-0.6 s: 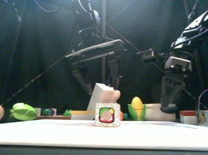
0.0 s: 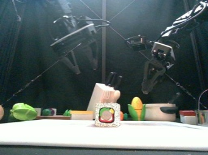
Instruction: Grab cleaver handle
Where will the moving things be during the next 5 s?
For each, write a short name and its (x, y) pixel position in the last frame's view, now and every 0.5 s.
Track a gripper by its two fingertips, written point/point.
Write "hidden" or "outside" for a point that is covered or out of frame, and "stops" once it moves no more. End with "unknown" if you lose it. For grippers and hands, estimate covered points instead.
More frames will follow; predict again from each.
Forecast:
robot's left gripper: (80, 68)/(95, 64) (79, 67)/(86, 59) (76, 61)/(74, 51) (70, 63)/(67, 57) (69, 63)/(65, 57) (67, 66)/(63, 60) (66, 67)/(62, 61) (65, 68)/(61, 62) (64, 69)/(61, 63) stops
robot's right gripper: (140, 84)/(142, 89) (132, 68)/(137, 75) (125, 52)/(131, 63) (113, 32)/(119, 47) (121, 49)/(129, 60) (122, 53)/(133, 60) (113, 62)/(124, 68) (111, 70)/(122, 74) (113, 70)/(124, 74) (114, 71)/(124, 74) (112, 75)/(122, 78)

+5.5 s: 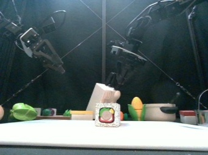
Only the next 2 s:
toy knife with black handle: (115, 91) (116, 90) (119, 85) (121, 74) (122, 66)
robot's right gripper: (114, 79)/(120, 81) (115, 79)/(120, 80) (118, 71)/(123, 73) (123, 55)/(127, 58) (127, 41)/(131, 46)

